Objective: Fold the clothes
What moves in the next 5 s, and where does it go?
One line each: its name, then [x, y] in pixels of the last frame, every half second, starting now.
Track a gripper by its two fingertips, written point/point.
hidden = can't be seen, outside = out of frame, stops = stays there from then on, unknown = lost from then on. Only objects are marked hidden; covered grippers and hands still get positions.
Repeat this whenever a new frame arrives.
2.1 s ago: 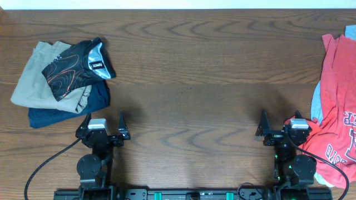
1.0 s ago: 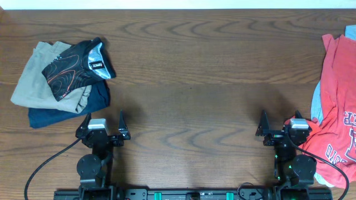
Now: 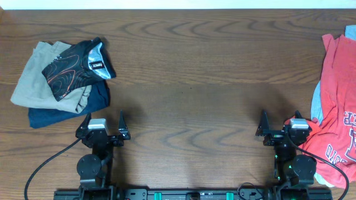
red soccer T-shirt: [339, 114] [339, 114] [339, 114] [339, 114] [339, 114] [339, 114] [339, 114] [321, 108] [301, 102] [281, 95] [276, 96]
light blue shirt: [337, 108] [337, 108] [337, 108] [337, 108] [337, 108] [337, 108] [337, 108] [332, 111] [327, 114] [322, 116] [317, 115]
robot's left gripper: [92, 114]/[122, 112] [93, 114]/[122, 112] [93, 114]/[122, 112] [99, 115]/[126, 112] [102, 111]/[130, 107] stops
robot's right gripper: [264, 110]/[295, 111] [264, 110]/[295, 111] [263, 110]/[294, 112] [265, 113]/[295, 117] [265, 111]/[296, 116] [282, 119]/[307, 133] [291, 130]/[293, 131] [340, 106]/[340, 106] [351, 47]/[351, 47] [241, 54]/[241, 54] [235, 65]/[266, 65]

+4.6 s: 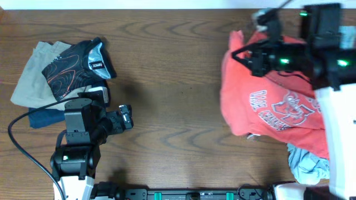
red soccer T-shirt: [278, 94] [275, 96] [274, 97] [274, 97] [266, 94] [246, 84] [226, 75] [210, 69] [200, 69] [192, 69] [192, 69]
light blue shirt: [321, 117] [316, 115] [314, 114] [314, 114] [305, 110] [283, 101] [261, 92] [242, 86] [229, 84] [218, 83] [218, 83]
robot's left gripper: [104, 112]/[131, 107] [107, 111]/[133, 106] [143, 112]/[164, 107] [192, 112]/[212, 109] [219, 112]/[225, 111] [236, 87]/[237, 87] [182, 43]/[183, 43] [144, 8]/[144, 8] [144, 17]/[145, 17] stops
robot's right gripper: [231, 54]/[232, 54] [244, 66]/[275, 67] [289, 77]/[322, 88] [294, 82]/[327, 94] [293, 83]/[326, 95] [296, 83]/[324, 94] [299, 84]/[328, 95] [282, 83]/[300, 89] [232, 94]/[249, 95] [221, 93]/[235, 92] [225, 93]/[229, 93]

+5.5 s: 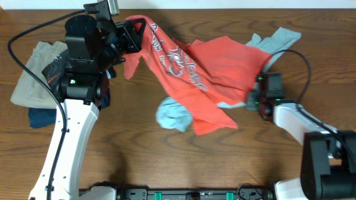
red soccer T-shirt: [201, 72] [208, 75] [206, 75] [206, 76] [206, 78] [202, 77] [194, 72] stops
light blue shirt: [231, 83] [274, 92] [280, 94] [280, 94] [282, 95] [295, 97] [299, 97] stops
robot's left gripper: [143, 22]/[143, 22] [137, 28]/[138, 28] [132, 30]/[133, 30] [131, 35]/[132, 35] [132, 41]/[133, 41] [123, 30]/[124, 30] [118, 56]/[144, 51] [162, 91]/[185, 89] [171, 107]/[194, 102] [175, 108]/[192, 100] [180, 107]/[190, 102]
robot's right gripper: [260, 101]/[260, 101] outside [288, 95]/[298, 100] [264, 118]/[279, 130] [286, 123]/[286, 123] outside [325, 90]/[335, 101] [301, 87]/[316, 97] [298, 90]/[313, 99] stops

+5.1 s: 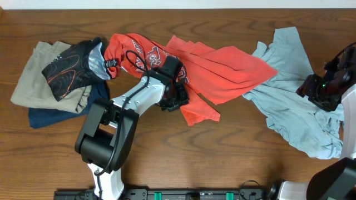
red soccer T-shirt: [194, 71] [191, 72] [181, 83] [180, 84] [180, 84] [180, 84] [180, 84] [179, 83] stops
robot's left gripper: [180, 106]/[187, 103] [174, 104]/[174, 104] [140, 125]/[141, 124] [136, 122]/[138, 122] [137, 123]/[144, 122] [134, 141]/[146, 138] [153, 144]/[154, 143] [163, 112]/[163, 112] [132, 138]/[132, 138] [122, 134]/[135, 130] [120, 135]/[134, 131]
robot's right gripper: [298, 91]/[312, 100] [298, 91]/[312, 100] [290, 98]/[303, 105] [266, 109]/[274, 113] [259, 109]/[268, 112] [322, 102]/[332, 112] [309, 94]/[315, 100] [307, 96]/[313, 103] stops

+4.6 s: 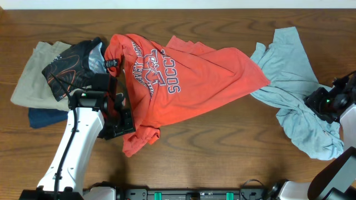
red soccer T-shirt: [177, 84] [177, 84] [177, 84] [173, 80] [168, 79] stops
light blue shirt: [300, 96] [300, 96] [300, 96] [300, 96] [300, 96] [309, 99] [317, 102] [322, 106] [326, 110] [329, 115] [331, 117]
robot's left gripper: [122, 133]/[135, 129] [121, 136]/[135, 131] [131, 134]/[132, 134] [107, 106]/[107, 106] [95, 106]/[95, 106] [95, 110]/[96, 109] stops
robot's right gripper: [306, 99]/[313, 105] [306, 99]/[313, 105] [302, 99]/[305, 102] [256, 95]/[257, 95] [249, 95]/[250, 95] [298, 88]/[307, 91] [317, 80]/[326, 86] [286, 68]/[293, 69] [311, 87]/[315, 88] [315, 62]/[329, 70] [254, 82]/[268, 86]

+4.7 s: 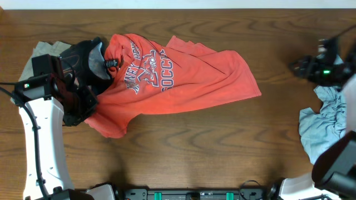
red soccer T-shirt: [169, 81] [168, 81] [167, 81] [170, 81] [178, 81] [193, 82] [209, 85] [212, 81] [209, 46] [212, 57] [214, 67]
robot's left gripper: [95, 110]/[96, 110] [95, 110]/[96, 110] [95, 110]/[96, 110] [96, 110]/[96, 110] [102, 98]/[103, 98] [86, 67]/[87, 67] [63, 59]/[64, 59] [101, 33]/[101, 33] outside outside [138, 89]/[138, 89]
robot's right gripper: [286, 65]/[301, 71] [246, 90]/[260, 93] [242, 89]/[246, 90] [246, 96]/[246, 96] [294, 70]/[294, 70] [355, 49]/[355, 49] outside [353, 43]/[353, 43] outside outside [309, 86]/[309, 86]

